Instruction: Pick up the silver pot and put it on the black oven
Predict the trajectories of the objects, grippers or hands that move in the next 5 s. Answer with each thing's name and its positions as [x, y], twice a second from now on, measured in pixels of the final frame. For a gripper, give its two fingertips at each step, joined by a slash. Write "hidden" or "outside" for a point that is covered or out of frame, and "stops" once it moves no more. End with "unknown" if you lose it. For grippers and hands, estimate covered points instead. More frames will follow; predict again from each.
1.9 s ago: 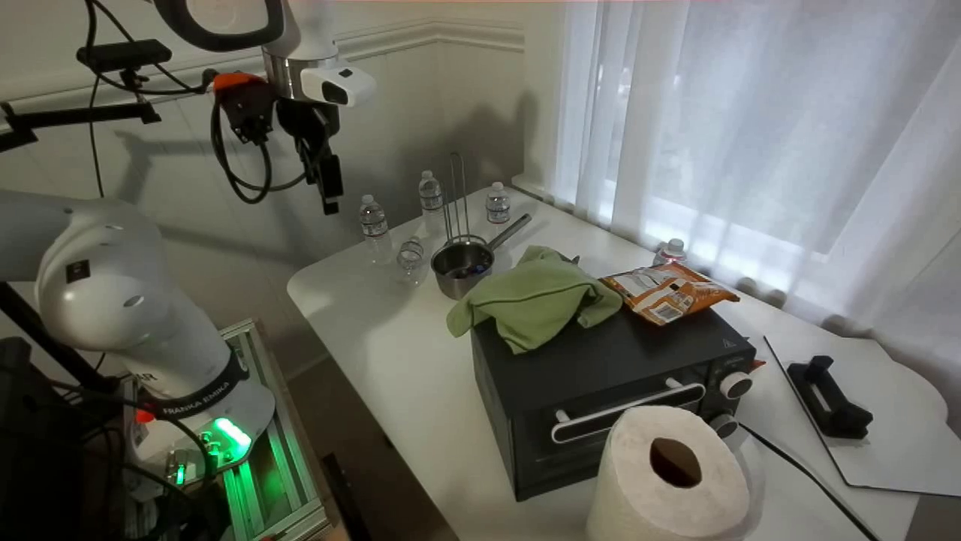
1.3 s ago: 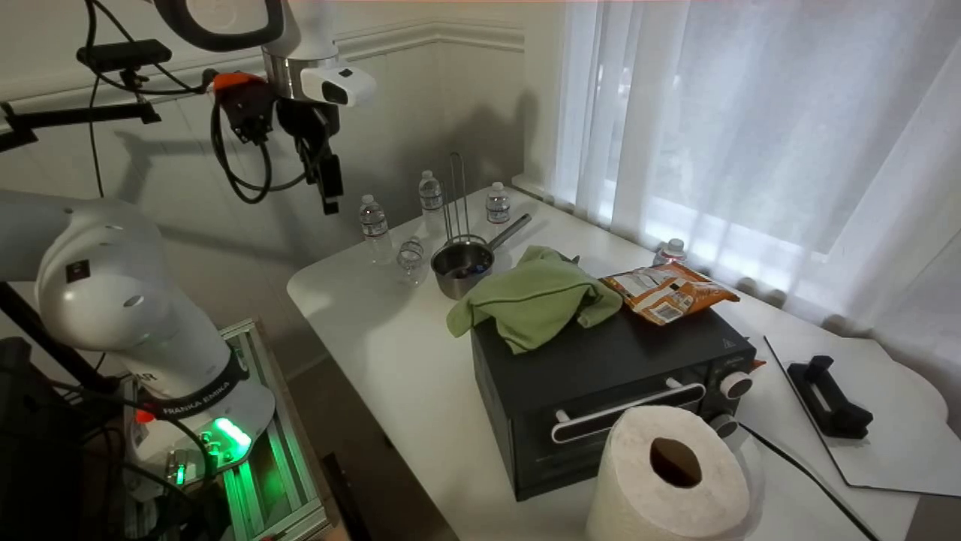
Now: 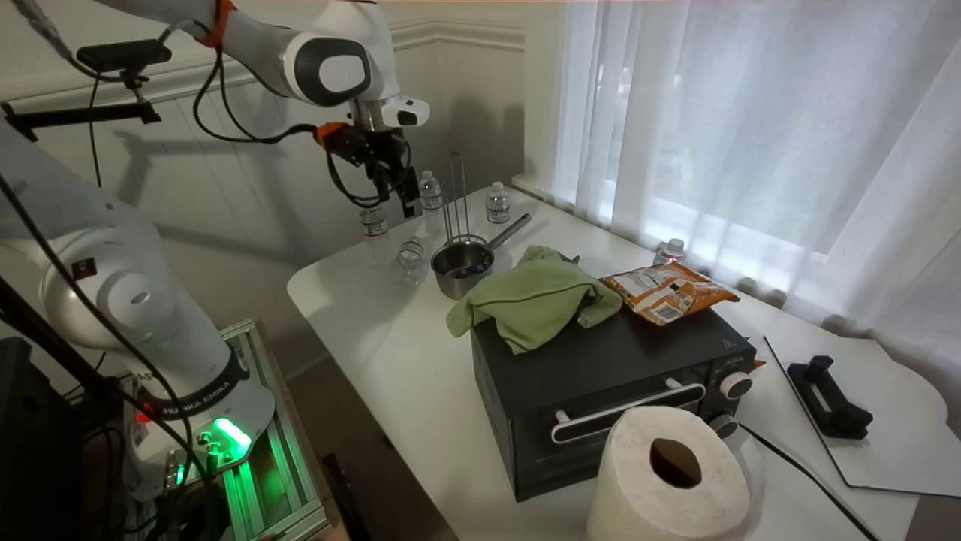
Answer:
silver pot: [466, 264] [466, 264] [466, 264] [466, 264] [466, 264] [466, 264] [466, 264] [467, 266] [472, 266] [478, 262] [470, 244]
gripper: [410, 216]/[387, 202] [436, 229]/[413, 216] [446, 242]/[423, 230] [447, 242]/[424, 230] [448, 251]/[425, 239] [453, 256]/[436, 246] [451, 259]/[442, 254] [450, 265]/[441, 260] [451, 264]/[450, 263] [460, 259]/[458, 258] [454, 242]/[453, 242]

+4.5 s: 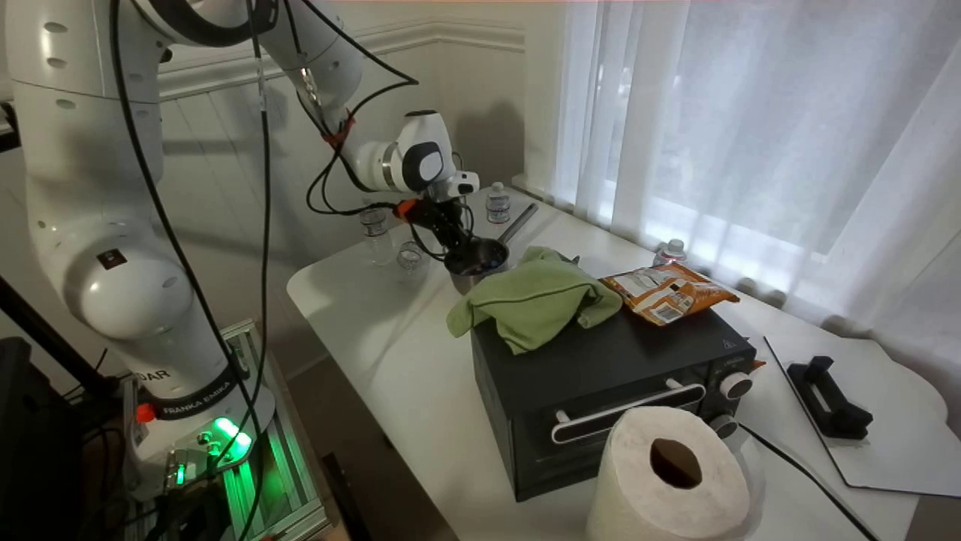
silver pot: [479, 263] [471, 246] [463, 228] [456, 212] [473, 207] [493, 213] [516, 245] [544, 278] [578, 302] [612, 326] [618, 329]
gripper: [459, 260]/[458, 260] [455, 243]/[454, 243] [443, 222]/[442, 222] [433, 206]/[432, 206] [442, 196]/[441, 196] [461, 202]/[460, 202] [482, 228]/[480, 227] [513, 260]/[511, 258] [552, 285]/[550, 284] [570, 302]/[568, 300] [573, 304]/[572, 303]

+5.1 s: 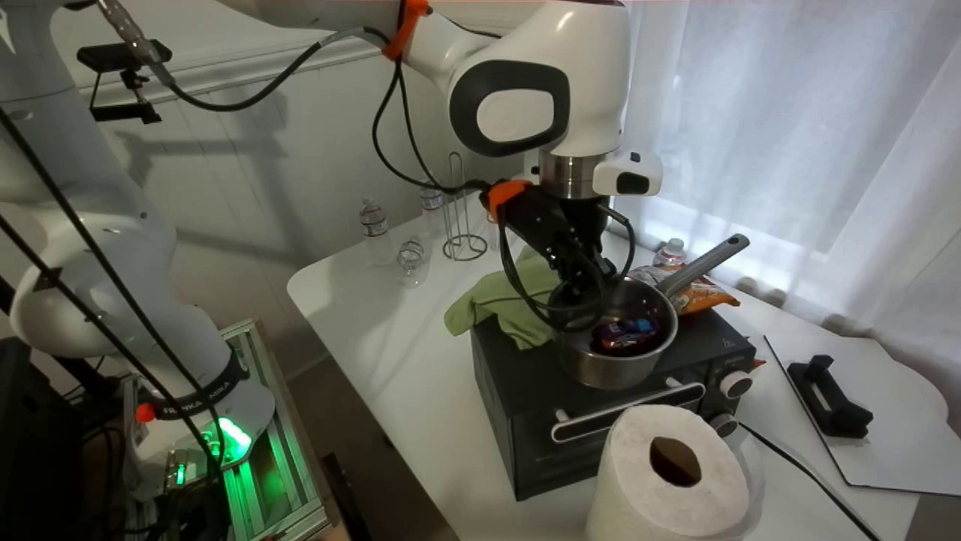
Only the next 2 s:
green cloth: [527, 296] [521, 293] [515, 295] [485, 301] [482, 304]
gripper: [574, 304]/[571, 302] [598, 297]/[574, 279] [592, 270]/[552, 243] [542, 244]/[507, 221] [507, 238]/[475, 219]

